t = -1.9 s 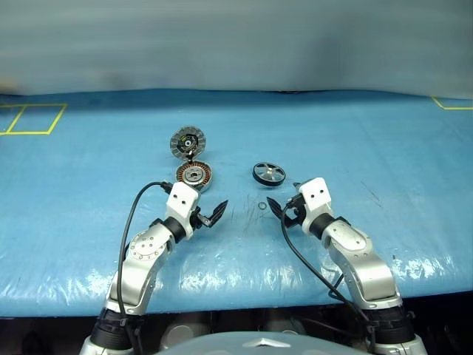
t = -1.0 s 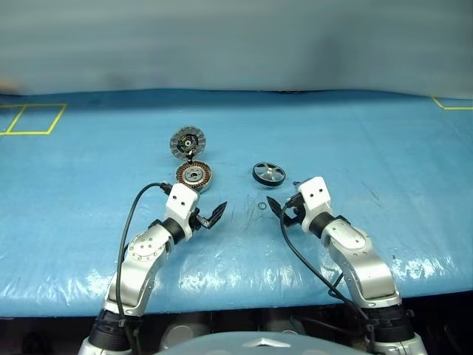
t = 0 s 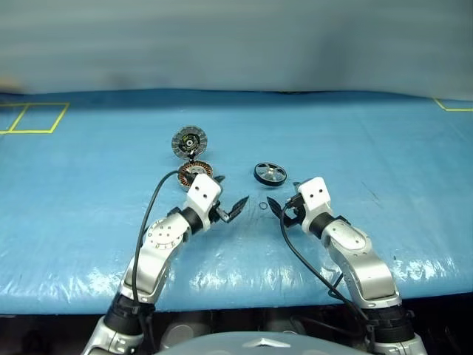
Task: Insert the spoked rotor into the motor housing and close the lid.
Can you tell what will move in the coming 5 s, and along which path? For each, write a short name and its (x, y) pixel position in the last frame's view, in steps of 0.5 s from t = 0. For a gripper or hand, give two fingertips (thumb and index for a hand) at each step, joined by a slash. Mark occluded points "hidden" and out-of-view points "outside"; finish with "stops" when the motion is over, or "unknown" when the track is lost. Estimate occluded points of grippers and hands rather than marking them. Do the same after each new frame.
motor housing with copper coils: (193, 176) (193, 176) (193, 176) (193, 176) (193, 176) (192, 178) (192, 180) (191, 183) (203, 196) (210, 205) (217, 213)
round lid with circuit board: (188, 143) (185, 143) (184, 143) (184, 143) (184, 143) (184, 145) (185, 147) (186, 149) (198, 160) (207, 168) (214, 175)
left gripper: (249, 196)/(225, 177) (213, 190)/(204, 171) (188, 186)/(193, 169) (183, 186)/(194, 172) (183, 185)/(192, 174) (183, 187)/(192, 177) (183, 189)/(192, 179) (183, 192)/(192, 182) (192, 204)/(202, 193) (197, 213)/(208, 201) (192, 226)/(202, 201)
right gripper: (266, 197)/(293, 183) (265, 196)/(292, 182) (266, 196)/(292, 181) (266, 198)/(291, 183) (266, 199)/(291, 183) (266, 199)/(292, 183) (267, 198)/(293, 183) (268, 197)/(294, 183) (266, 198)/(292, 184) (263, 198)/(289, 185) (257, 201)/(282, 186)

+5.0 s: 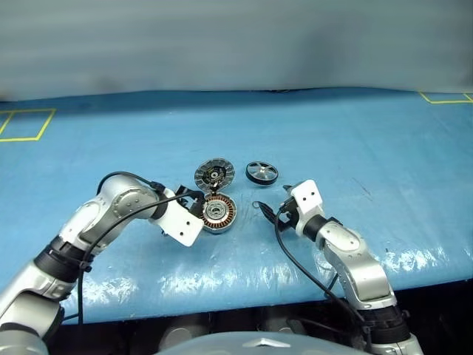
small metal ring: (256, 205) (256, 205) (256, 205) (256, 205) (253, 197) (224, 205) (215, 209) stops
left gripper: (192, 226)/(202, 201) (203, 218)/(195, 187) (203, 222)/(191, 195) (203, 228)/(188, 203) (209, 233)/(196, 206) (206, 238)/(193, 211) (203, 238)/(189, 212) stops
right gripper: (257, 201)/(282, 186) (250, 209)/(273, 194) (249, 209)/(266, 198) (252, 208)/(261, 201) (249, 199)/(256, 193) (220, 207)/(227, 202) (211, 212)/(218, 206) (211, 212)/(217, 206) (210, 214)/(218, 205) (210, 212)/(217, 205) (211, 211)/(215, 206)

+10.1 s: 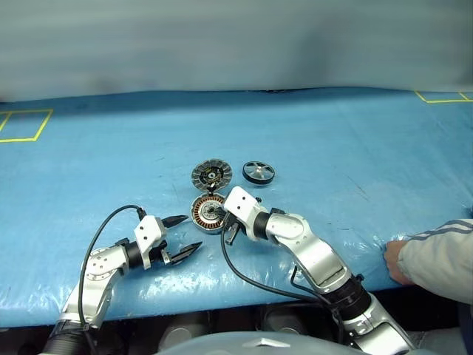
right gripper: (214, 212)/(217, 208) (205, 209)/(208, 205) (207, 205)/(210, 201) (214, 211)/(217, 207) (209, 209)/(212, 206) (207, 209)/(210, 205) (207, 209)/(210, 205) (206, 208)/(209, 204) (217, 198)/(222, 193) (232, 187)/(239, 181) (248, 177)/(256, 168)
human hand: (409, 240)/(388, 244) (421, 240)/(388, 245) (421, 241)/(389, 246) (462, 280)/(443, 284) outside outside outside outside outside outside (256, 160)/(249, 151)

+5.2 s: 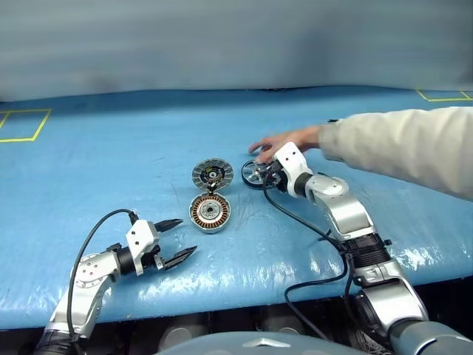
spoked rotor with black rim: (257, 175) (227, 173) (220, 174) (219, 174) (218, 174) (218, 174) (218, 173) (225, 170) (252, 170) (261, 186) (261, 199)
left gripper: (197, 246)/(183, 220) (199, 245)/(185, 218) (195, 242)/(180, 217) (188, 238)/(172, 214) (187, 237)/(171, 215) (188, 238)/(171, 216) (188, 238)/(171, 216) (188, 238)/(172, 216) (190, 236)/(174, 214) (192, 236)/(177, 213) (194, 235)/(179, 213)
right gripper: (254, 172)/(263, 163) (254, 171)/(266, 161) (254, 175)/(266, 165) (244, 172)/(252, 159) (234, 173)/(238, 157) (226, 175)/(227, 160) (223, 180)/(223, 168) (228, 173)/(229, 166) (251, 173)/(255, 167) (259, 188)/(266, 179) (261, 198)/(271, 183)
human hand: (256, 160)/(249, 151) (235, 165)/(225, 157) (413, 271)/(405, 257) outside outside outside outside outside outside outside outside

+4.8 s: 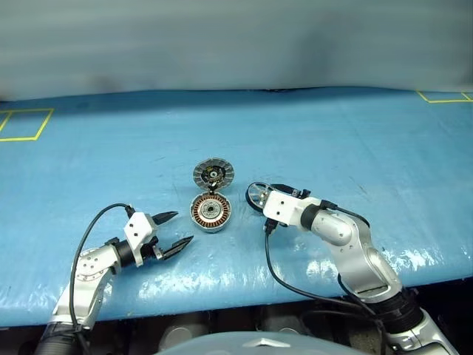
left gripper: (194, 235)/(179, 212) (194, 236)/(180, 213) (194, 239)/(178, 216) (194, 238)/(178, 215) (192, 242)/(177, 220) stops
right gripper: (260, 200)/(270, 185) (262, 195)/(272, 180) (262, 210)/(271, 194) (260, 206)/(264, 192) (260, 204)/(263, 194) (262, 201)/(265, 194) stops

